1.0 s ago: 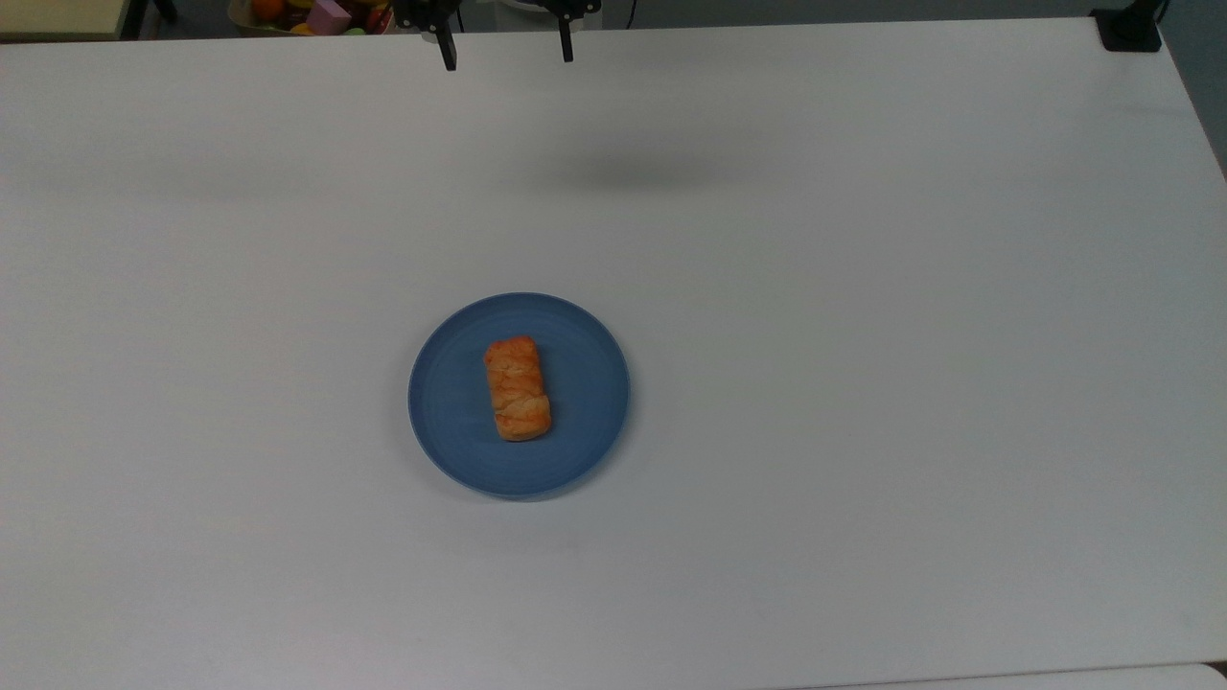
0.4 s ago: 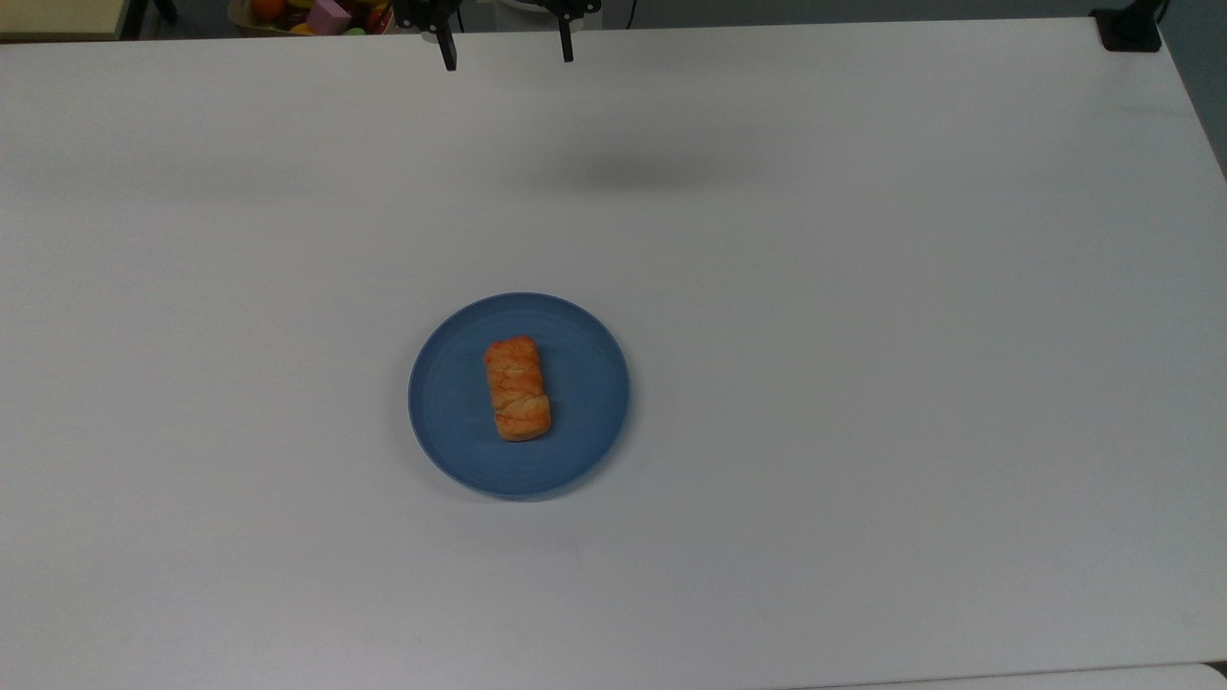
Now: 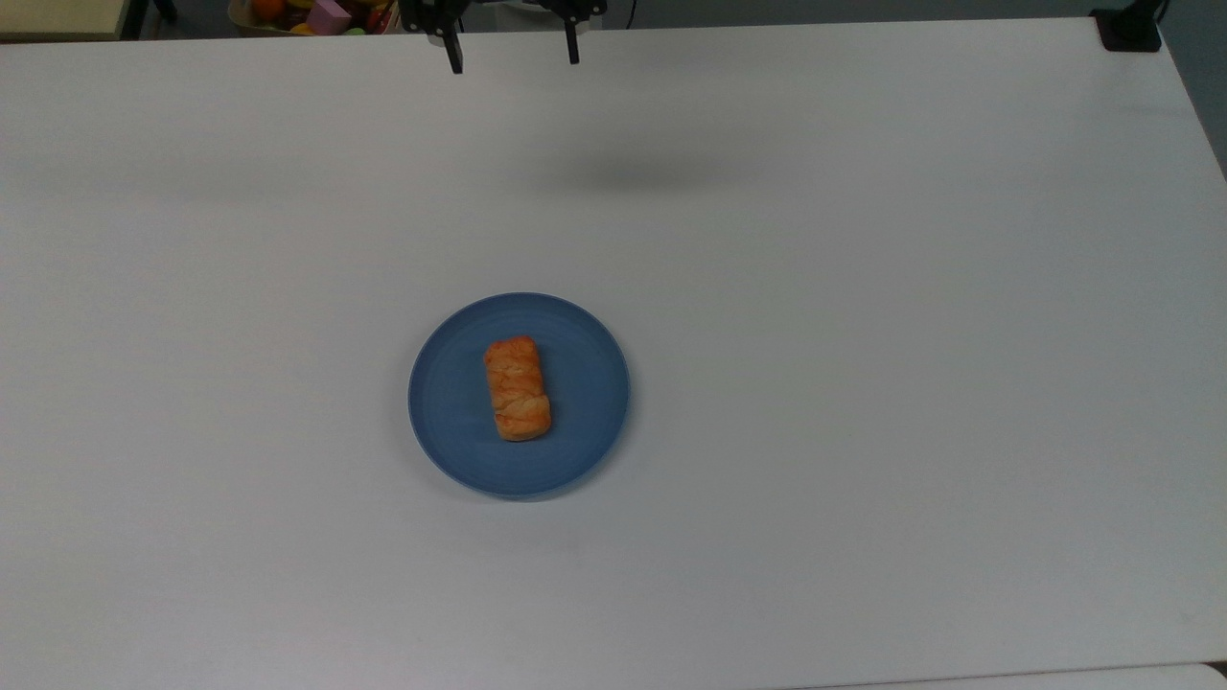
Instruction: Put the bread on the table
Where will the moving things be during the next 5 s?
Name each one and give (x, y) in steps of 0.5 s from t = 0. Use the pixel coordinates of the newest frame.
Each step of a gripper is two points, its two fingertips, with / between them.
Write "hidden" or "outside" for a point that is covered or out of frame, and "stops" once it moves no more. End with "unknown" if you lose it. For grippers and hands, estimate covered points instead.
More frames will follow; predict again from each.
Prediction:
golden-brown bread: (518, 389) (518, 389) (518, 389) (518, 389) (518, 389) (520, 389) (529, 368) (586, 314) (705, 297) (812, 324) (856, 363)
gripper: (466, 69)/(571, 59) (478, 140)/(582, 129) (461, 271)/(558, 259) (463, 346)/(553, 336) (474, 391)/(559, 380) (496, 396)/(555, 387) (503, 389)/(544, 383) (544, 312)/(591, 304) (702, 279)/(748, 270) (818, 317)/(860, 306) (835, 379)/(874, 367)

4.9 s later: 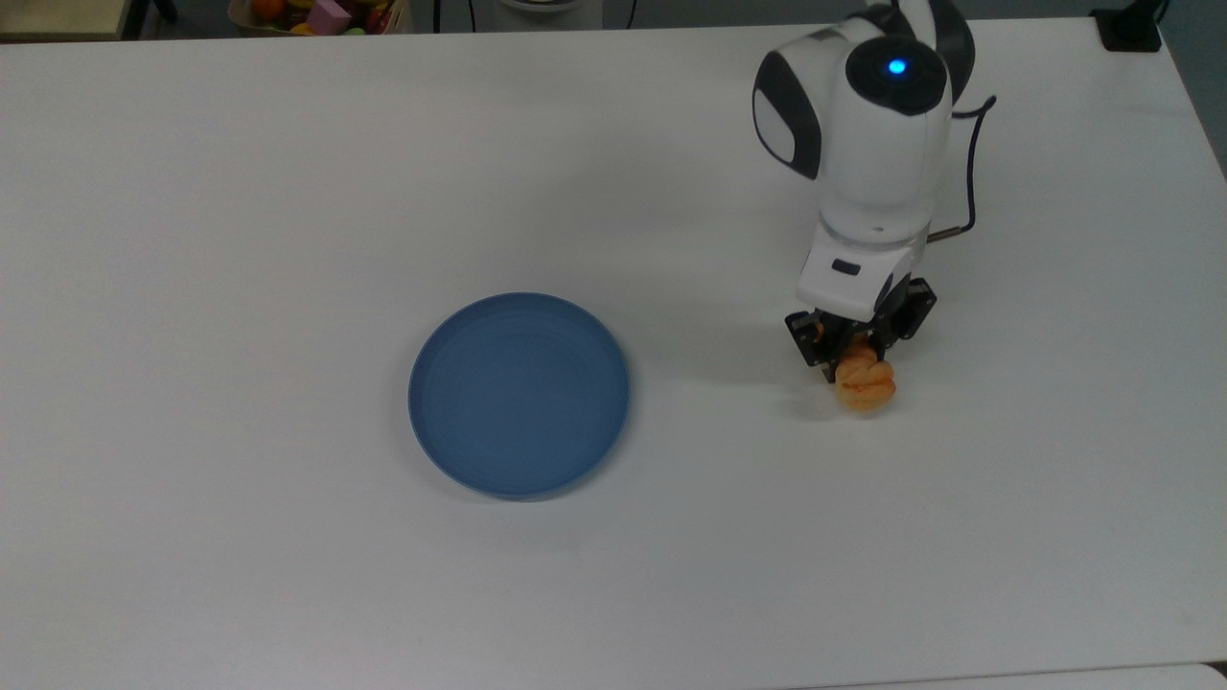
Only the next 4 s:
gripper: (836, 369)/(876, 358) (834, 385)/(878, 372) (832, 376)/(914, 352) (765, 248)/(861, 228) (618, 43)/(726, 33) outside outside stops

